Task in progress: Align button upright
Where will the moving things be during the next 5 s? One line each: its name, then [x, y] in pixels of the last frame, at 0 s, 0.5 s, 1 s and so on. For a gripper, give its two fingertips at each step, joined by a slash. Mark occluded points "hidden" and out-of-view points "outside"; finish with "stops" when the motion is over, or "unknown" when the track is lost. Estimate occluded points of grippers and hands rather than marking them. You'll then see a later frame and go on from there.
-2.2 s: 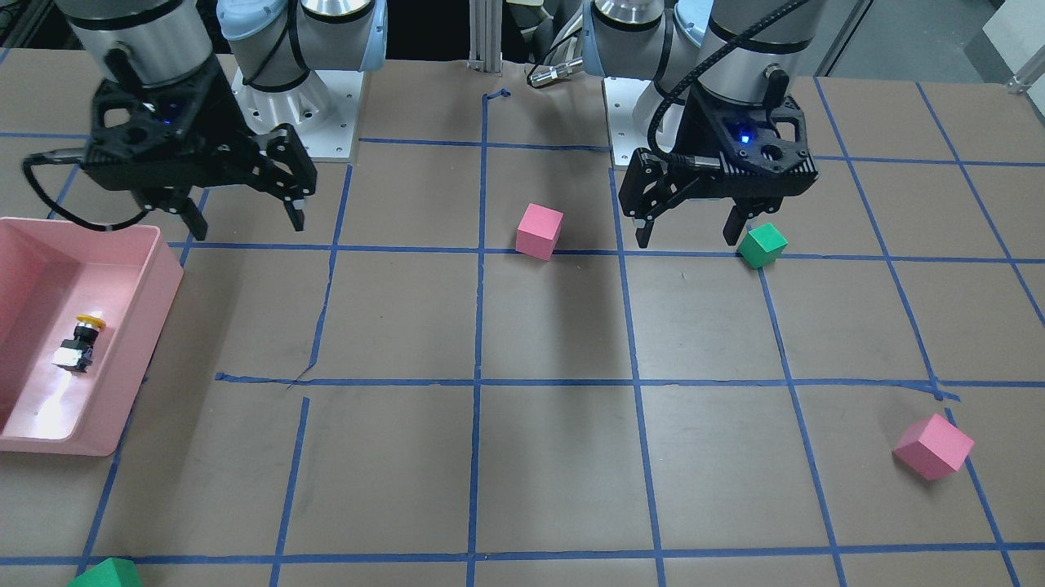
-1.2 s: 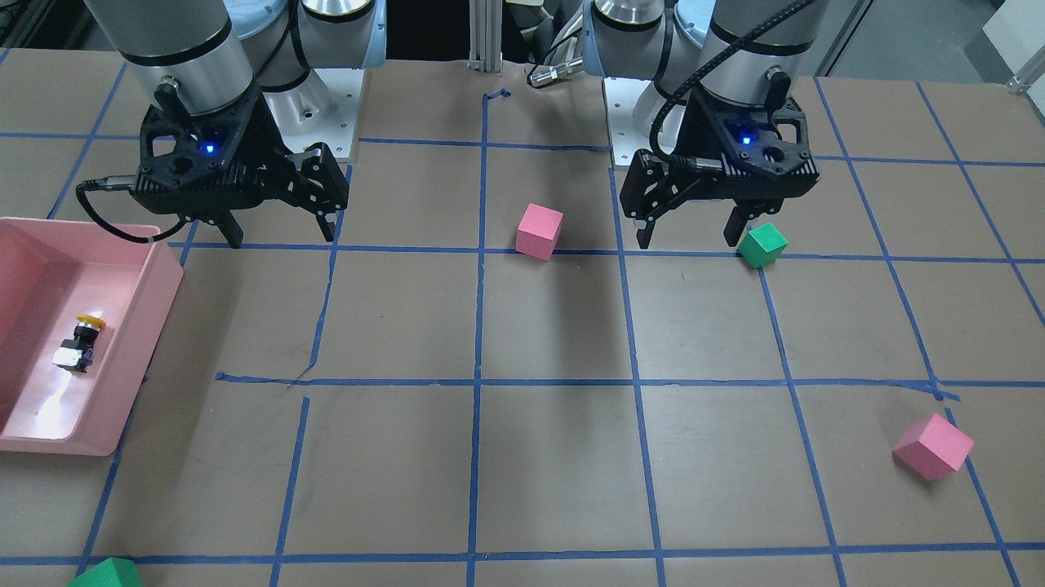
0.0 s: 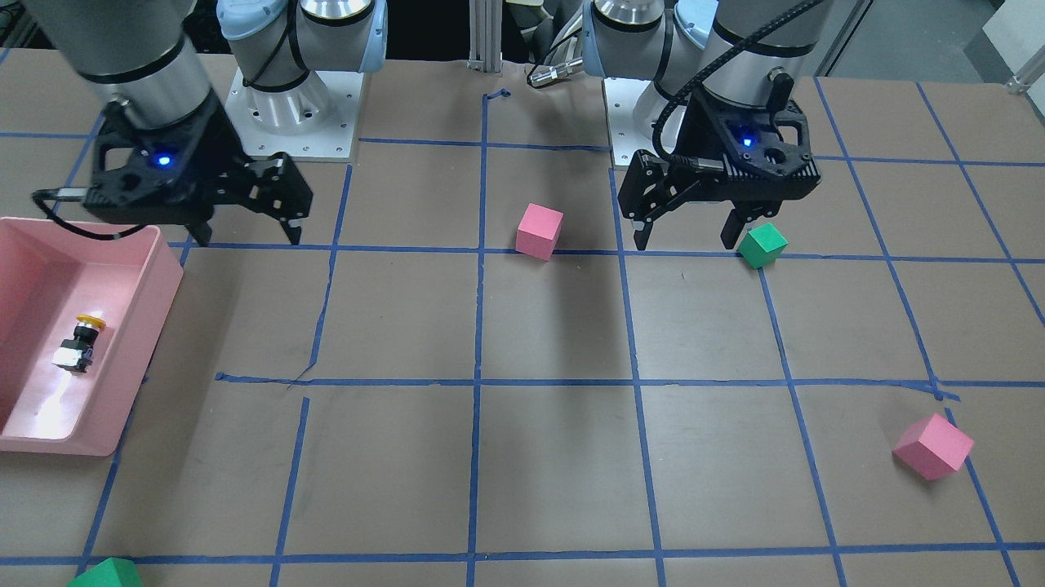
robot's left gripper: [724, 241]/[644, 243] [723, 236]/[643, 238] [722, 223]/[643, 226] stops
robot's right gripper: [281, 239]/[200, 239] [176, 256]/[100, 249] [92, 281]/[9, 276] [78, 308]/outside [84, 322]/[8, 316] [67, 334]/outside [68, 345]/outside [82, 344]/[20, 336] [93, 345]/[34, 336] [108, 344]/[52, 336] [97, 344]/[70, 340]

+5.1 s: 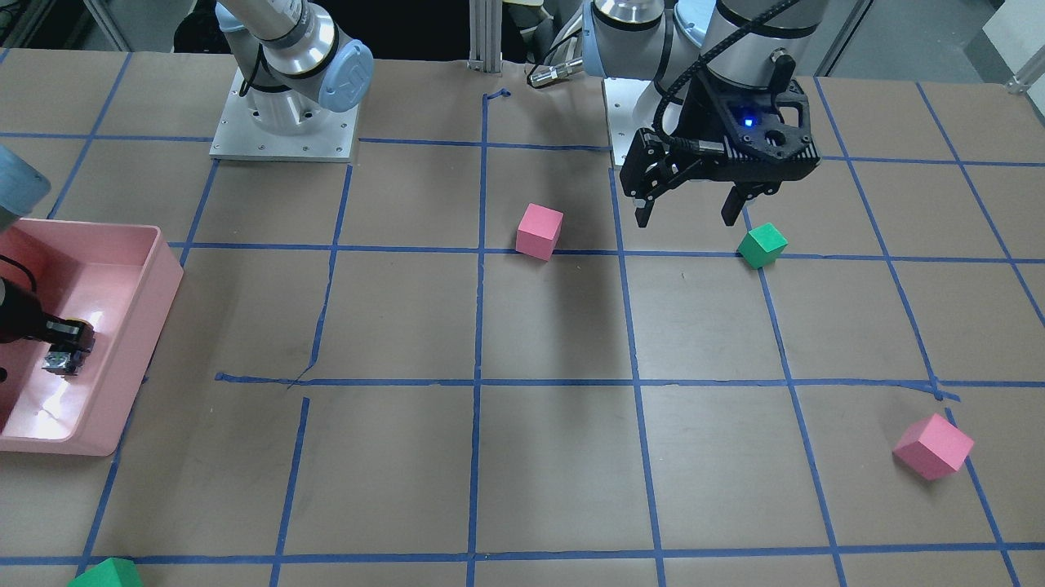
yellow-capped push button: [67, 349] [36, 344] [45, 352] [125, 384] hidden hidden hidden hidden hidden [496, 440] [496, 440]
robot's right gripper: [92, 345]/[69, 341] [56, 346]/[31, 340] [22, 330]/outside [113, 372]/[85, 368] [275, 412]/[248, 409] [395, 438]/[369, 435] [468, 435]/[444, 434] [497, 431]/[474, 431] [510, 426]/[468, 428] [489, 406]/[424, 406] [341, 361]/[269, 351]

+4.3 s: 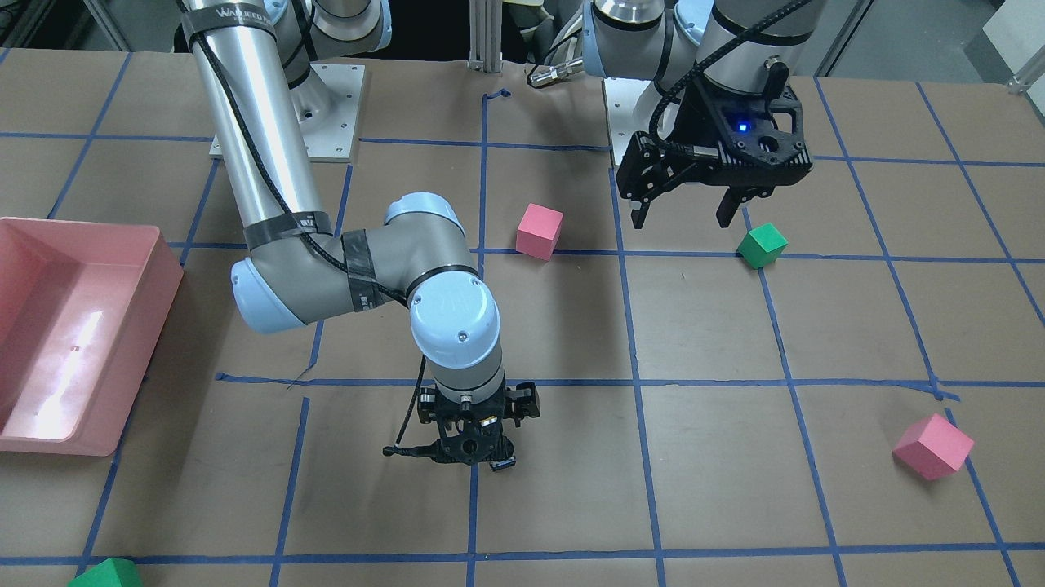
robot's left gripper: [718, 219]/[640, 221] [719, 219]/[641, 221] [731, 219]/[650, 222] [714, 242]/[637, 246] [655, 269]/[581, 269] [606, 305]/[536, 306] [578, 346]/[514, 357] [534, 398]/[472, 408] [519, 427]/[459, 438] [530, 420]/[477, 431] [518, 428]/[482, 436]
robot's right gripper: [513, 418]/[451, 420] [420, 394]/[351, 391] [281, 313]/[208, 298] [269, 261]/[195, 244] [267, 257]/[190, 243] [272, 247]/[190, 231] [273, 244]/[188, 228] [282, 238]/[197, 223] stops

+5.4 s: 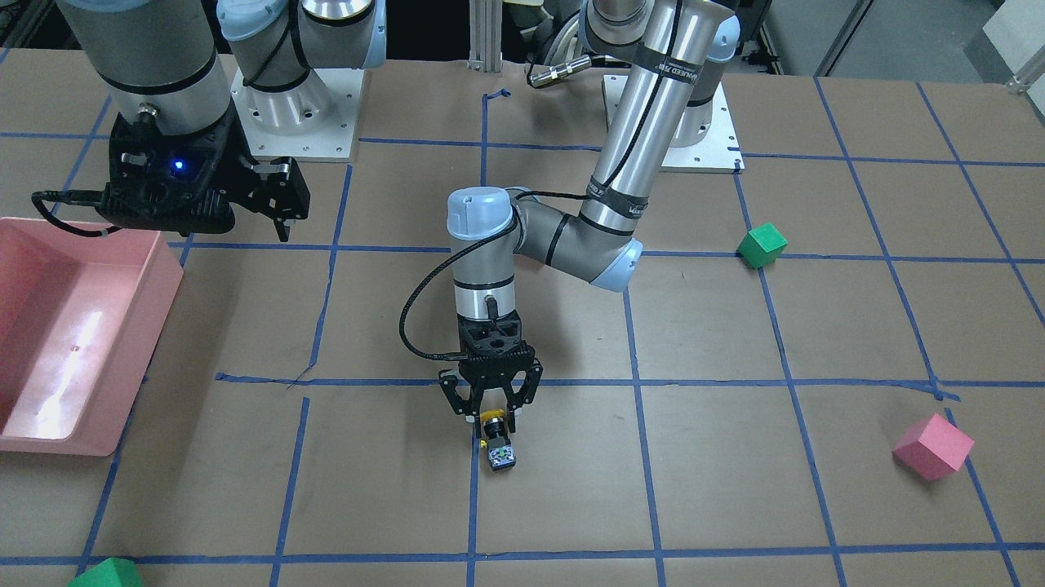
yellow-capped push button: [496, 440] [496, 440] [497, 440] [498, 439] [499, 439] [491, 423] [481, 405] [474, 388] [473, 373] [472, 364] [472, 361]
robot's left gripper: [513, 429]/[483, 435] [497, 426]/[487, 428] [504, 426]/[478, 430] [517, 418]/[479, 427] [516, 418]/[484, 426] [509, 419]/[482, 424] [490, 398]/[462, 401] [490, 355]/[464, 362] [493, 338]/[472, 352] [476, 339]/[458, 356] [478, 334]/[459, 351]
robot's right gripper: [283, 233]/[194, 228] [281, 233]/[191, 228] [279, 234]/[189, 229] [272, 236]/[181, 229] [274, 241]/[184, 235] [290, 243]/[203, 239] stops

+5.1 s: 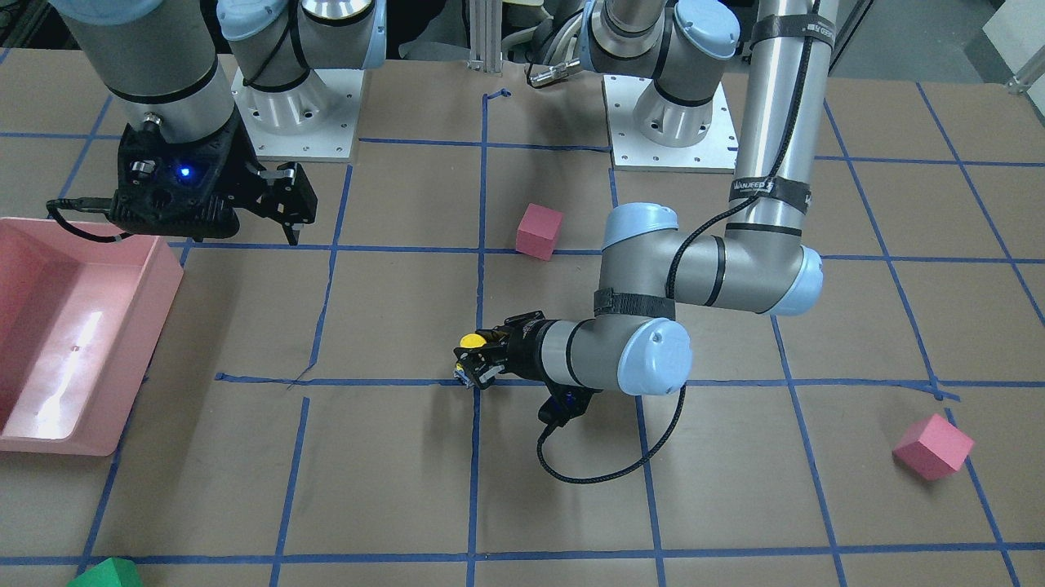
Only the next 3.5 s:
yellow-capped push button: [472, 360] [477, 368] [483, 376] stops
robot's left gripper: [479, 335]/[460, 351] [485, 334]/[468, 353] [487, 339]/[472, 360] [509, 342]/[479, 381] [566, 331]/[522, 371] [676, 267]/[606, 282] [708, 238]/[627, 228] [713, 228]/[631, 214]

